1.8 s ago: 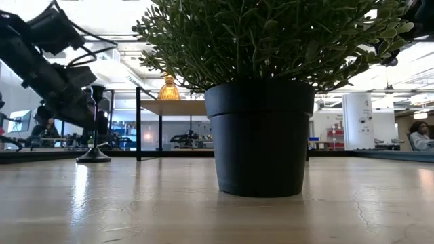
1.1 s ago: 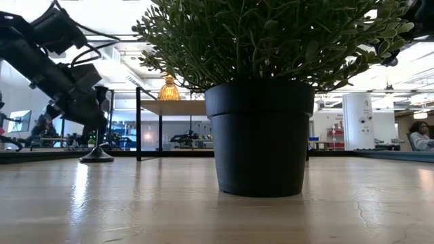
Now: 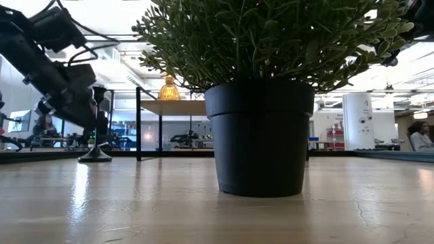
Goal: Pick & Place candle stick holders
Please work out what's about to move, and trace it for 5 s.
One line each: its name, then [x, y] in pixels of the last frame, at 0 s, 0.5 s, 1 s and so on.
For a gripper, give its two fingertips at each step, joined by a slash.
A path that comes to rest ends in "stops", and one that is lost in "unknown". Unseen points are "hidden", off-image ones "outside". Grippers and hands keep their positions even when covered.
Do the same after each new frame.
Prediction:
black candlestick holder: [96, 125] [96, 125] [96, 125] [98, 87] [125, 25] hidden hidden hidden [197, 54] [197, 58] [196, 60]
left gripper: [97, 129]/[89, 128] [108, 119]/[96, 121] [106, 120]/[98, 121] [106, 84]/[101, 84] outside outside outside outside [202, 47]/[197, 49] [203, 52]/[197, 53] [202, 54]/[197, 56]

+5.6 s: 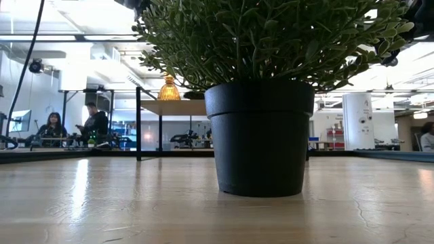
left gripper: [201, 58]/[196, 59] [201, 59]/[195, 60] [201, 60]/[195, 61] [201, 60]/[195, 61] [201, 63]/[196, 64] [202, 64]/[195, 65] [207, 62]/[188, 65] [210, 59]/[179, 63] [210, 59]/[179, 63] [207, 54]/[176, 58] [203, 48]/[172, 54]

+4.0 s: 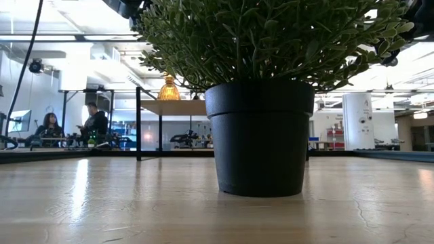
left gripper: [210, 59]/[179, 63] [207, 54]/[176, 58] [203, 48]/[172, 54] [199, 43]/[169, 49] [162, 26]/[135, 30] [125, 10]/[101, 11] [105, 13]/[84, 19] [109, 37]/[87, 44] [108, 45]/[86, 51] [108, 49]/[89, 56] [109, 54]/[92, 61]

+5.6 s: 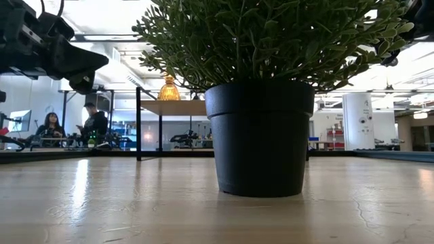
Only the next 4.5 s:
right gripper: [346, 28]/[363, 35] [346, 26]/[363, 33] [345, 24]/[361, 30] [339, 37]/[356, 43] [333, 57]/[350, 63] [333, 60]/[349, 65] stops

